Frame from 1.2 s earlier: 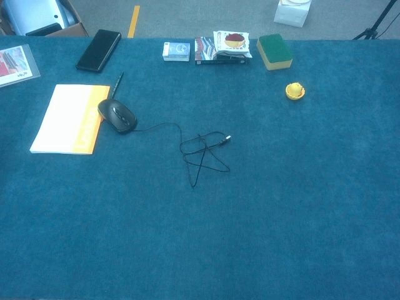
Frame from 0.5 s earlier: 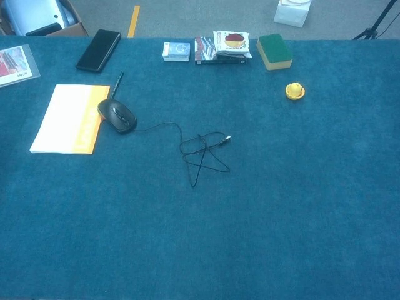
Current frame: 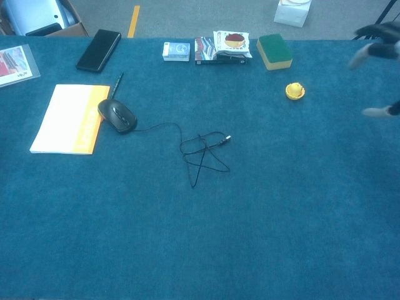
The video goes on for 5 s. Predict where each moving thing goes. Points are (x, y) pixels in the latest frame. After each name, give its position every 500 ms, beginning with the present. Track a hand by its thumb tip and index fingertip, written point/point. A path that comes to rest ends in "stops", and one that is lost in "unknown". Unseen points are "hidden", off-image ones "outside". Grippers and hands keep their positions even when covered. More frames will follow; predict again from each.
black mouse cable with USB plug: (198, 151) (198, 151) (198, 151) (198, 151) (198, 151) (197, 151) (197, 150) (197, 149) (192, 147) (184, 141) (182, 129)
right five-fingered robot hand: (364, 112)/(350, 67) (283, 117)/(264, 84) (251, 132)/(231, 108) (236, 144)/(216, 122) (229, 147)/(212, 130) (224, 144)/(216, 134) (224, 142)/(219, 136) (224, 141)/(222, 134) (219, 134)/(218, 128) (210, 118)/(208, 110) (221, 86)/(218, 75)

